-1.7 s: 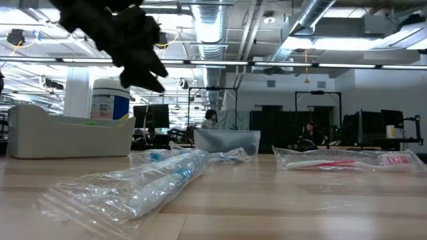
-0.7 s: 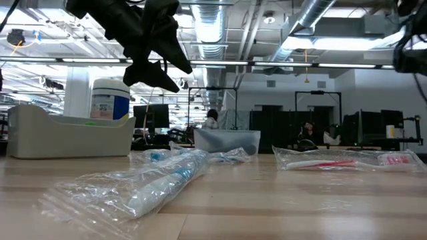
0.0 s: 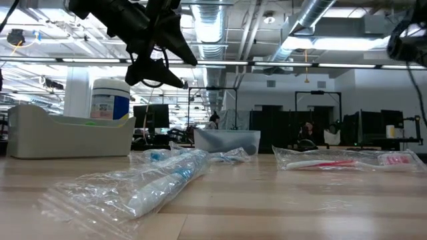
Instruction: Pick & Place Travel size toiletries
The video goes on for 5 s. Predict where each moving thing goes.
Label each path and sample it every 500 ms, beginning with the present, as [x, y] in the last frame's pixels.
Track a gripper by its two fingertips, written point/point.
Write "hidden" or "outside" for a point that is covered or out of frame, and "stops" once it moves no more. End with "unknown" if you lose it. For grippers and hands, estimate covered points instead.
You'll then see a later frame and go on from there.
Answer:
robot's left gripper: [184, 85]/[196, 63] [192, 74]/[204, 49] [193, 73]/[205, 48] [194, 72]/[205, 48] [194, 74]/[206, 54] [192, 91]/[204, 72] [201, 80]/[200, 70] [199, 127]/[171, 132] [189, 149]/[159, 155] [191, 113]/[195, 108] [182, 133]/[196, 129]
robot's right gripper: outside outside outside outside [352, 39]/[352, 39] [346, 51]/[346, 51] stops

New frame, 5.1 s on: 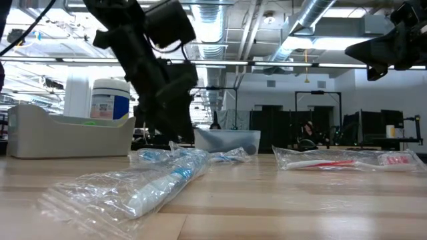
wrapped blue-bristled toothbrush: [156, 157] [154, 157] [151, 157] [137, 156] [139, 117] hidden hidden hidden hidden hidden hidden
robot's left gripper: [179, 141]/[194, 139] [170, 161]/[186, 163] [163, 162]/[179, 162] [163, 164]/[169, 163] [186, 132]/[187, 132] [197, 32]/[198, 31] outside outside outside outside outside

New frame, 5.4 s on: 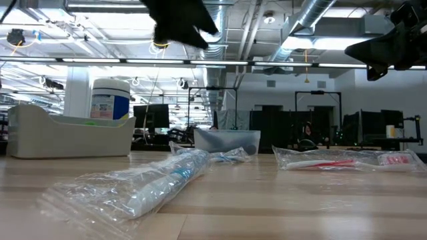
wrapped blue and white toothbrush: [211, 155] [211, 155] [211, 155] [209, 155] [215, 149] [226, 101] [218, 26] hidden hidden hidden hidden
robot's left gripper: [208, 44]/[216, 31] [214, 107]/[228, 103] [216, 135]/[231, 135] [211, 163]/[222, 167] [216, 164]/[217, 165] [229, 107]/[229, 106] outside outside outside outside outside

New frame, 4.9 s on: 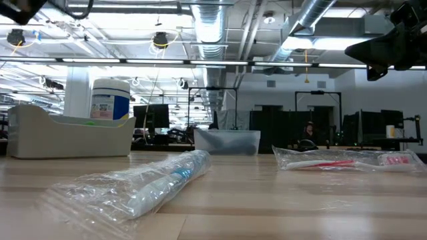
wrapped red and white toothbrush: [349, 161] [349, 161] [349, 161] [349, 161] [349, 161] [349, 161] [348, 160] [343, 157] [315, 134] [252, 66] hidden
robot's right gripper: [345, 52]/[345, 52] [345, 46]/[345, 46] [346, 17]/[346, 17] [339, 17]/[334, 36] [314, 33]/[313, 51] [345, 112]/[337, 122] [422, 176]/[396, 175] [397, 172]/[393, 172] [359, 152]/[357, 153] [292, 93]/[291, 97] outside

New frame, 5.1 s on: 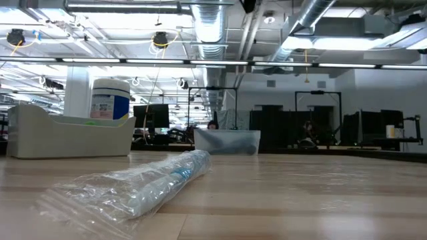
robot's right gripper: outside outside outside outside outside outside outside/[219, 12] [260, 29]/[258, 48] [259, 31]/[258, 50] [259, 32]/[258, 50] [273, 41]/[270, 58]

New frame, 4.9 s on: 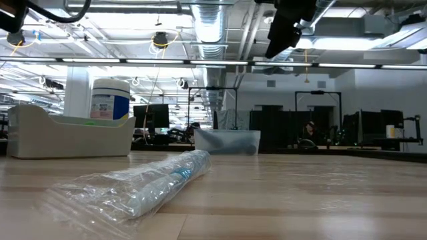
wrapped teal and white toothbrush: [132, 189] [132, 189] [132, 189] [132, 189] [132, 189] [132, 189] [132, 189] [134, 183] [131, 161] [85, 179] [85, 179]
robot's left gripper: outside outside [146, 31]/[146, 10] [185, 78]/[193, 62] [207, 116]/[215, 104] [198, 138]/[206, 137] [171, 142]/[176, 144] [217, 125]/[229, 122] [184, 162]/[189, 169] [185, 94]/[193, 91] [159, 21]/outside
robot's right gripper: [272, 40]/[269, 57] [286, 46]/[282, 62] [311, 58]/[312, 71] [333, 53]/[333, 65] [337, 49]/[337, 60] [339, 46]/[338, 58] [339, 46]/[338, 58] [341, 46]/[339, 58] [346, 44]/[342, 56] [354, 40]/[348, 54] outside/[283, 3]

